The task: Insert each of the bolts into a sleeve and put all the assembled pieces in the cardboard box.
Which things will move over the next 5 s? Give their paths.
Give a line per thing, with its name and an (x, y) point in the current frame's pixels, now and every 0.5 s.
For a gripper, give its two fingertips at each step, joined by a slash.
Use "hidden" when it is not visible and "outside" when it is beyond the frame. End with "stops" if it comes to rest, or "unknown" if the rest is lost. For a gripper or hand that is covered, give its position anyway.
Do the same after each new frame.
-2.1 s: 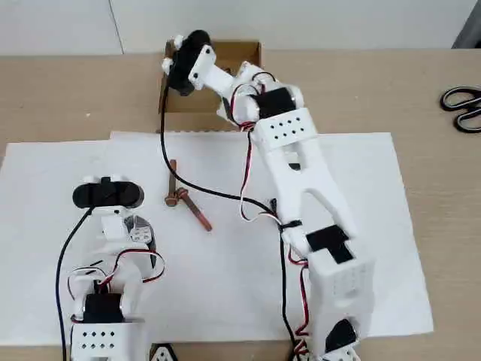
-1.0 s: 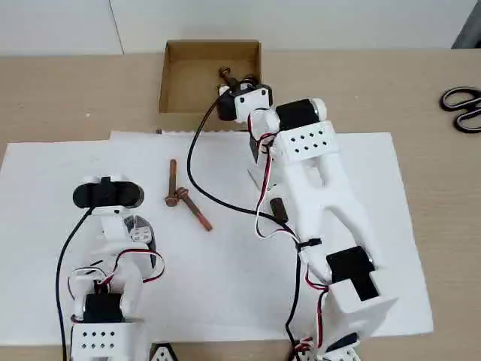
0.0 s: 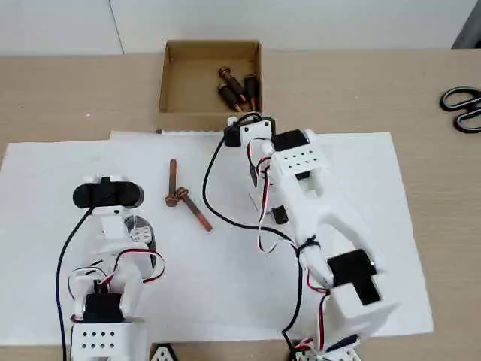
black cylindrical sleeve: (279, 211) (279, 211) (279, 211) (279, 211) hidden hidden hidden (284, 193) hidden hidden (346, 208)
left gripper: (129, 217)/(136, 217) (129, 217)/(136, 217) (129, 217)/(136, 217) (129, 217)/(136, 217) (129, 217)/(136, 217) (129, 217)/(136, 217) (129, 217)/(136, 217) (129, 217)/(136, 217) (118, 205)/(125, 205) (114, 196)/(121, 197) (145, 206)/(153, 208)
right gripper: (262, 212)/(290, 204) (262, 218)/(291, 209) (264, 218)/(291, 209) (266, 219)/(290, 211) (268, 220)/(289, 212) (269, 221)/(288, 214) (274, 215)/(290, 209) (275, 200)/(292, 195) (294, 199)/(311, 196) (316, 204)/(334, 202) (336, 213)/(354, 213)

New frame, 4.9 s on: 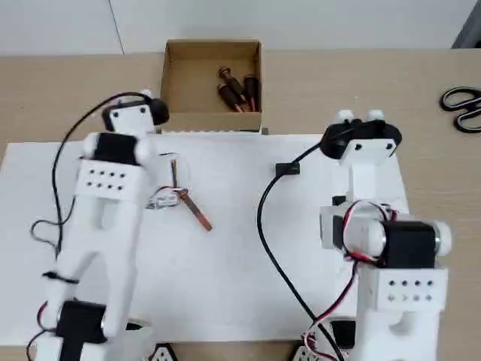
black cylindrical sleeve: (340, 207) (369, 214) (374, 214) (374, 215) (374, 216) (374, 216) (374, 216) (374, 216) (374, 216) (368, 215) (360, 214)
rusty flange bolt: (194, 209) (194, 209) (194, 209) (194, 209) (194, 209) (194, 209) (192, 210) (190, 212) (188, 213) (180, 201) (159, 182)
rusty flange bolt: (172, 183) hidden hidden hidden hidden hidden hidden hidden hidden hidden (162, 183)
left gripper: (140, 205)/(148, 207) (166, 211)/(173, 214) (173, 208)/(180, 210) (175, 206)/(195, 201) (179, 211)/(201, 203) (180, 215)/(200, 209) (175, 211)/(191, 204) (176, 210)/(189, 204) (177, 210)/(187, 205) (171, 195)/(181, 191) (150, 175)/(161, 171)
right gripper: (331, 211)/(349, 211) (359, 217)/(377, 220) (365, 218)/(383, 221) (364, 219)/(382, 222) (364, 220)/(382, 223) (364, 220)/(382, 223) (364, 220)/(382, 223) (364, 220)/(382, 223) (364, 220)/(382, 223) (359, 219)/(377, 222) (330, 219)/(347, 218)

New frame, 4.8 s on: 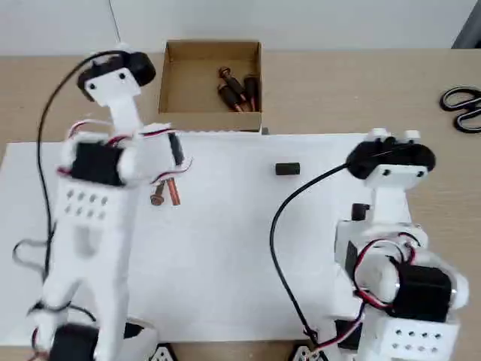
black cylindrical sleeve: (360, 214) hidden (262, 234) (237, 233) (219, 233) (229, 228) (223, 238) (226, 237) (228, 236) hidden hidden
rusty flange bolt: (170, 181) (144, 182) (141, 207) (151, 206) (159, 187) (177, 204) (190, 203) (196, 208) (202, 213) (208, 220) (214, 227)
left gripper: (162, 174)/(172, 171) (132, 176)/(145, 173) (125, 198)/(139, 193) (136, 197)/(149, 192) (143, 179)/(157, 174) (159, 196)/(171, 189) (172, 196)/(185, 188) (179, 200)/(192, 192) (186, 204)/(199, 197) (193, 211)/(206, 205) (200, 220)/(213, 214)
right gripper: (351, 219)/(369, 220) (298, 220)/(315, 213) (263, 238)/(277, 228) (232, 241)/(246, 230) (214, 241)/(228, 229) (224, 236)/(238, 224) (218, 246)/(232, 234) (220, 244)/(233, 232) stops

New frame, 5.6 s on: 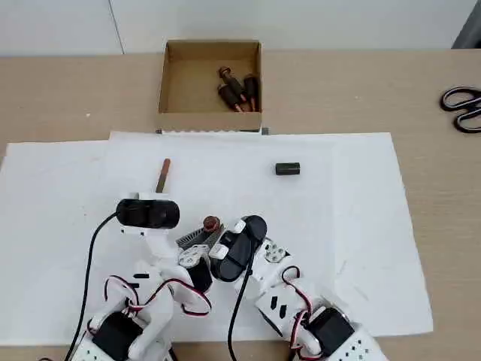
black cylindrical sleeve: hidden hidden (225, 235) hidden hidden (262, 187) hidden hidden hidden hidden (237, 93)
rusty flange bolt: (222, 236) (223, 234) (224, 233) hidden hidden (262, 186) (264, 131) hidden hidden hidden (238, 96)
left gripper: (208, 230)/(222, 226) (207, 227)/(224, 227) (202, 222)/(226, 226) (188, 214)/(215, 221) (167, 211)/(184, 215) (147, 208)/(153, 208) stops
right gripper: (219, 244)/(232, 232) (219, 243)/(232, 231) (219, 243)/(232, 231) (225, 234)/(238, 222) (238, 211)/(254, 200) (252, 189)/(270, 178) (257, 137)/(274, 129) (232, 93)/(246, 86) (228, 88)/(245, 78) (231, 99)/(251, 86) (254, 129)/(274, 114)

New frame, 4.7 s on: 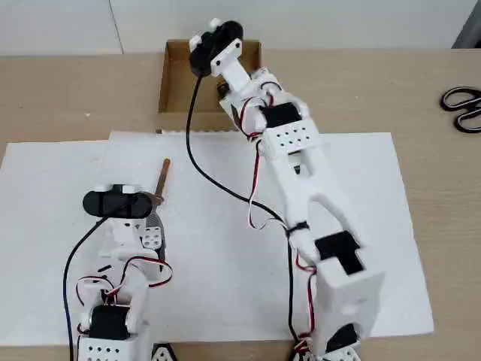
black cylindrical sleeve: (287, 168) (287, 168) hidden hidden hidden hidden hidden (320, 215) (350, 243) (368, 253) (371, 255)
left gripper: (147, 208)/(153, 208) (147, 208)/(153, 208) (147, 208)/(153, 208) (147, 208)/(153, 208) (147, 208)/(153, 208) (147, 208)/(153, 208) (147, 208)/(153, 208) (140, 204)/(147, 205) (126, 184)/(134, 184) (140, 184)/(149, 185) (148, 191)/(164, 194)
right gripper: (232, 103)/(253, 89) (268, 146)/(288, 131) (282, 175)/(290, 151) (285, 180)/(290, 157) (285, 178)/(289, 159) (287, 173)/(290, 158) (291, 153)/(302, 142) (307, 198)/(324, 192) (342, 238)/(360, 238) (360, 247)/(378, 251) (364, 248)/(381, 253)

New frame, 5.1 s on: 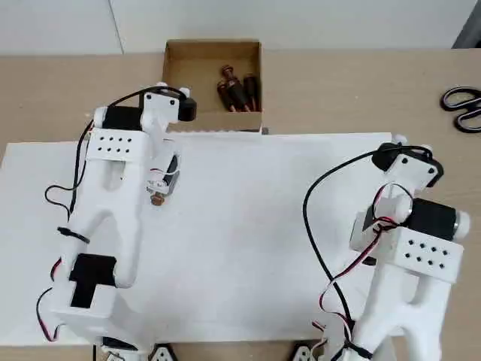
rusty flange bolt: (162, 183) (162, 183) (161, 183) (160, 183) (150, 166) (137, 174) (132, 194) (133, 204) (135, 210) (138, 215) (139, 217)
left gripper: (149, 193)/(166, 196) (148, 192)/(166, 196) (149, 190)/(165, 194) (150, 196)/(163, 200) (144, 180)/(155, 181) (136, 189)/(147, 187) (137, 207)/(145, 200) (140, 214)/(146, 200) (131, 214)/(148, 194) (121, 214)/(150, 188) (116, 214)/(154, 190)

